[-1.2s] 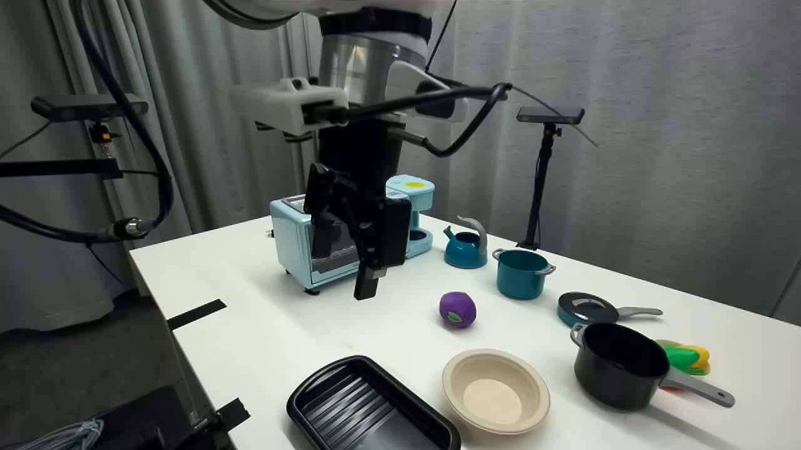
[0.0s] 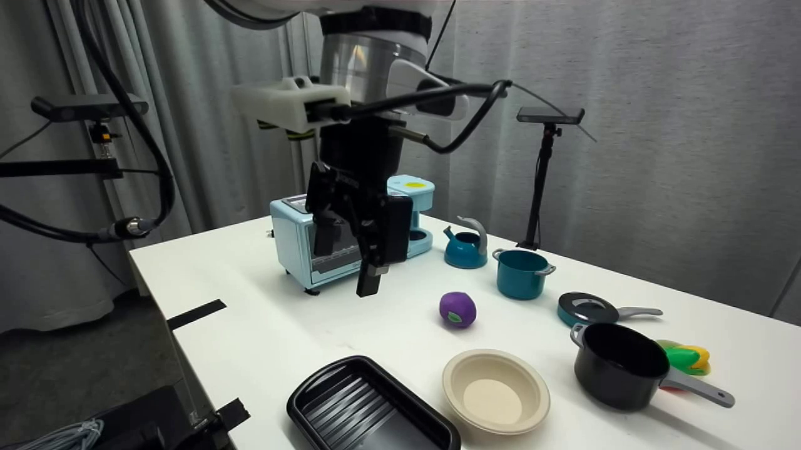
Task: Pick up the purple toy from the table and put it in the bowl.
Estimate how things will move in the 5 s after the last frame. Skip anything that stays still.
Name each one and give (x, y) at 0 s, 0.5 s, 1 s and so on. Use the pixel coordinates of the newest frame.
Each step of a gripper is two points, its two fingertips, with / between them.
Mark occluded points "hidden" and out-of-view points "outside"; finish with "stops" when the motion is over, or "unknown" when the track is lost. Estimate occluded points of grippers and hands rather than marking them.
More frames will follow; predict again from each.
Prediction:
purple plush toy: (457, 310) (457, 310) (457, 310) (457, 310) (457, 310) (456, 310) (456, 305) (473, 266) (502, 233) (516, 272) (519, 324)
gripper: (366, 294)/(325, 259) (425, 247)/(379, 225) (469, 230)/(427, 217) (476, 254)/(440, 242) (485, 292)/(453, 278) (480, 314)/(449, 299) (471, 316)/(452, 306) (483, 269)/(473, 265) (517, 239)/(504, 233) (534, 276)/(521, 269) (537, 337)/(523, 329)

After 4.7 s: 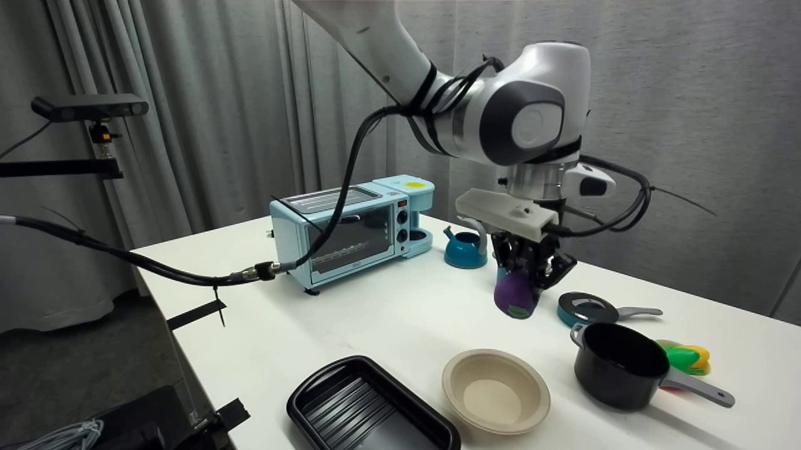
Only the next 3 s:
purple plush toy: (516, 294) (521, 347) (506, 363) (499, 364) (493, 376) stops
gripper: (531, 304)/(518, 296) (537, 357)/(523, 349) (520, 372)/(506, 364) (524, 369)/(488, 349) (531, 334)/(483, 312) (540, 323)/(490, 301) (540, 323)/(490, 301)

